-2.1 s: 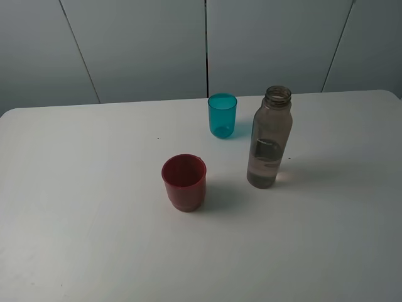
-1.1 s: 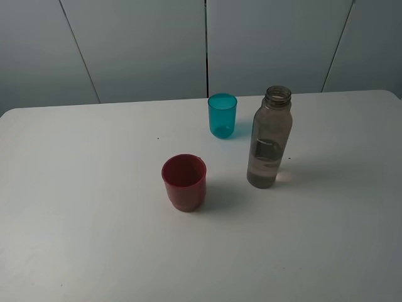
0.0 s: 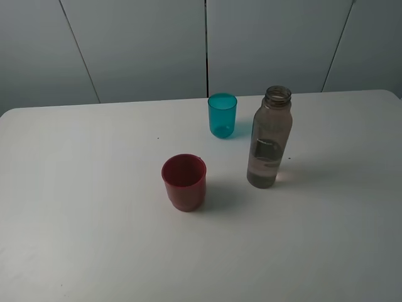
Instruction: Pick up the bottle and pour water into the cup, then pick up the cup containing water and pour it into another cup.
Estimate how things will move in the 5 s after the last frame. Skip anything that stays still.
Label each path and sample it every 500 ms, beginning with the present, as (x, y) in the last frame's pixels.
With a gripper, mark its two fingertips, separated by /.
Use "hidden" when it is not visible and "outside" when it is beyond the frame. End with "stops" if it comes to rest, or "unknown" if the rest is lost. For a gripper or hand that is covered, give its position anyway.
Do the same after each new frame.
black robot gripper: outside outside (310, 140)/(364, 129) (283, 148)/(334, 128) (270, 151)/(318, 131) (261, 157)/(306, 135) (247, 148)/(291, 129) (242, 139)/(285, 123) (241, 135)/(282, 121) (242, 131)/(276, 120) (245, 128)/(275, 120)

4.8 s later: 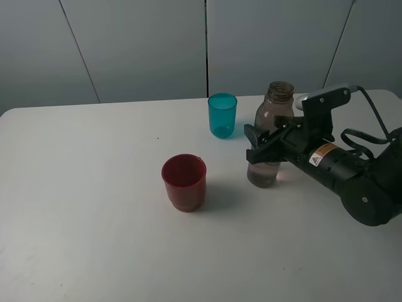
smoky transparent bottle: (271, 135) (272, 130) (277, 105) (284, 75) (275, 79) (274, 84) (275, 79) (275, 73) (277, 67) (279, 61) (280, 58)
black robot gripper: (245, 128)/(275, 120) (246, 124)/(276, 115) (250, 102)/(282, 90) (258, 78)/(286, 62) (252, 87)/(277, 65) (254, 95)/(271, 67) (258, 94)/(269, 64) (262, 92)/(267, 61) (266, 89)/(267, 57) (269, 85)/(266, 52) (271, 82)/(265, 50)

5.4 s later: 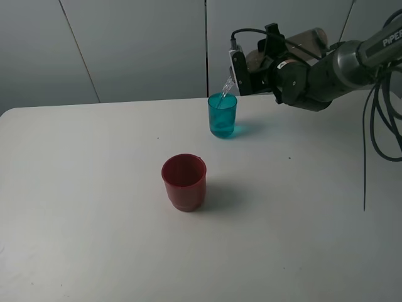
smoky transparent bottle: (280, 57) (274, 53) (271, 51) (270, 51) (269, 50) (280, 63) (292, 75) (300, 85) (315, 96) (325, 103) (325, 103)
black robot gripper: (271, 81)/(264, 48) (269, 76)/(258, 46) (268, 73)/(254, 45) (268, 73)/(253, 45) (268, 72)/(252, 45) (271, 74)/(272, 55) (274, 77)/(292, 65) (277, 79)/(306, 73) (295, 88)/(323, 85) (305, 94)/(334, 92) (305, 85)/(343, 84)

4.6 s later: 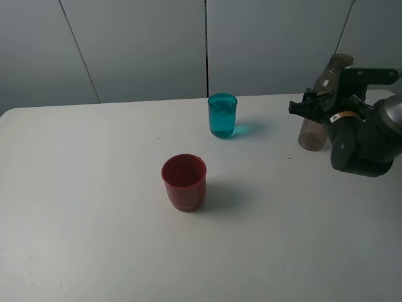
black robot gripper: (305, 94)/(334, 92) (305, 83)/(345, 82) (300, 36)/(357, 28) (249, 68)/(294, 55) (215, 109)/(251, 88) (207, 126)/(241, 99) (204, 131)/(235, 103) (206, 128)/(237, 101) (211, 133)/(242, 112) (207, 127)/(238, 107) (204, 125)/(234, 106)

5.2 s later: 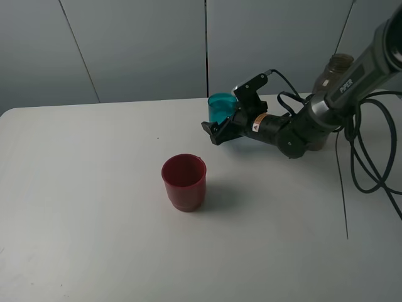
teal translucent cup: (222, 116) (222, 116) (223, 115) (223, 115) (224, 108) (230, 104) (238, 101) (215, 111) (209, 111) (205, 110) (204, 108)
black robot gripper: (202, 125)/(232, 106) (200, 118)/(229, 101) (203, 117)/(228, 104) (203, 117)/(228, 104) (204, 111)/(229, 97) (209, 110)/(237, 92) (215, 112)/(246, 89) (193, 130)/(222, 97) (191, 131)/(215, 96) (191, 130)/(210, 94) (193, 129)/(206, 91)

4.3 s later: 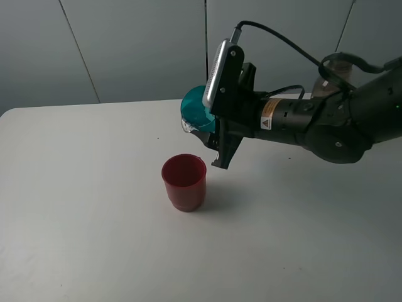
teal translucent cup: (205, 111) (204, 109) (203, 107) (202, 109) (202, 116) (202, 123) (198, 130) (196, 133) (195, 134) (192, 137) (192, 132)
black robot gripper: (190, 131)/(211, 95) (193, 130)/(208, 92) (195, 128)/(204, 89) (198, 131)/(201, 90) (201, 137)/(198, 97) (205, 143)/(196, 104) (204, 149)/(190, 112) (206, 150)/(185, 118) (207, 149)/(182, 120) (205, 150)/(178, 123) (203, 146)/(179, 119)

